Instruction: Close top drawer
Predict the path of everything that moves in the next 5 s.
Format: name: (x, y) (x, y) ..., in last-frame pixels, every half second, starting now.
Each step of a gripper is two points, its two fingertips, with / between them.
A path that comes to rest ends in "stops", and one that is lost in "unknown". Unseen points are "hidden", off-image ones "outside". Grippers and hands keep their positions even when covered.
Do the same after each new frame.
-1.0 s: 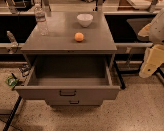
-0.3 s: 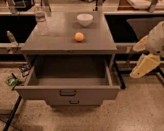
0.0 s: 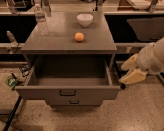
gray drawer with black handle: (68, 78) (68, 78) (68, 78) (68, 78) (68, 78) (68, 77) (69, 74) (69, 71) (70, 67) (70, 64) (70, 63)
robot gripper with yellow fingers: (122, 68)/(119, 81) (107, 85)/(107, 88) (102, 88)/(102, 90) (99, 92)/(98, 94) (95, 96)/(95, 98) (93, 93)/(93, 96) (93, 90)/(92, 92) (93, 84)/(93, 86) (95, 78)/(94, 80) (95, 75)/(95, 77) (95, 73)/(95, 75)

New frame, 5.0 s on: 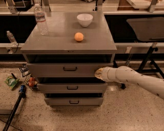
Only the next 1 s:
robot gripper with yellow fingers: (95, 73)/(95, 75) (97, 77)/(97, 78) (100, 77)/(99, 79)

